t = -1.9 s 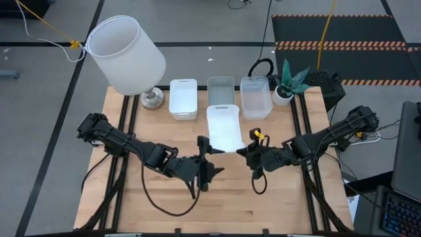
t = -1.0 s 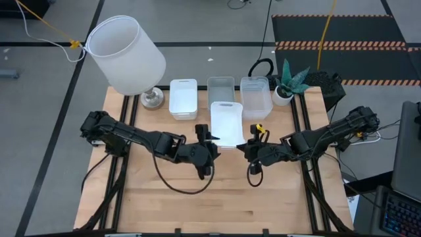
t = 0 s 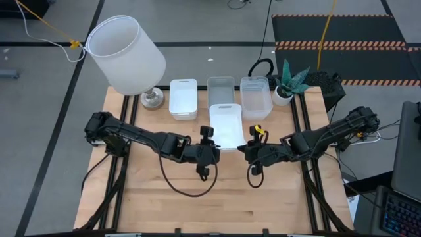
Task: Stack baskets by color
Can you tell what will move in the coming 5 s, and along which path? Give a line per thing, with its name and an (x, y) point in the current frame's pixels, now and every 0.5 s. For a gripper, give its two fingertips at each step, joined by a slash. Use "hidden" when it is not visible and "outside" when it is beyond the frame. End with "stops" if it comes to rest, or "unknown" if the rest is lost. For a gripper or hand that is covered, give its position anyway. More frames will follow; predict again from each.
white plastic basket: (227, 127) (222, 124) (213, 115) (203, 105) (195, 96) (196, 94) (189, 88) (185, 85) (185, 87) stops
robot's left gripper: (220, 146)/(220, 150) (216, 148)/(216, 148) (204, 140)/(204, 141) (184, 127)/(184, 127) (182, 116)/(182, 116) (181, 110)/(181, 110) (182, 112)/(182, 112) (177, 107)/(177, 107) stops
robot's right gripper: (237, 147)/(237, 147) (237, 152)/(236, 146) (239, 159)/(238, 152) (248, 160)/(247, 152) stops

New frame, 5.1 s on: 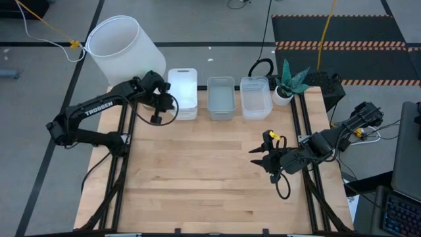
robot's left gripper: (174, 109)/(174, 109) (173, 108)/(173, 108) (173, 108)/(173, 108) (174, 109)/(174, 110) (175, 108)/(174, 109) (175, 98)/(175, 108) (182, 118)/(182, 124) (188, 142)/(188, 142) (189, 155)/(189, 155) stops
robot's right gripper: (251, 160)/(249, 152) (251, 160)/(249, 152) (251, 160)/(249, 152) (251, 160)/(249, 152) (251, 160)/(249, 152) (251, 160)/(249, 152) (250, 161)/(249, 152) (248, 161)/(248, 155) (246, 167)/(246, 166) (257, 163)/(257, 163) (267, 166)/(267, 166)

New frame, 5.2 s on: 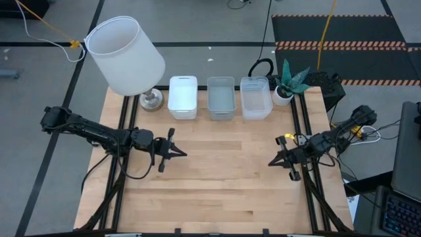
robot's left gripper: (187, 156)/(187, 156) (187, 156)/(187, 156) (182, 153)/(182, 154) (182, 153)/(182, 153) (181, 151)/(181, 151) (180, 151)/(180, 151) (176, 149)/(176, 149) (170, 149)/(170, 149) (167, 146)/(167, 146) (166, 138)/(166, 139) (166, 137)/(166, 138)
robot's right gripper: (269, 166)/(269, 166) (271, 160)/(271, 160) (270, 157)/(270, 157) (267, 150)/(267, 150) (265, 145)/(265, 145) stops

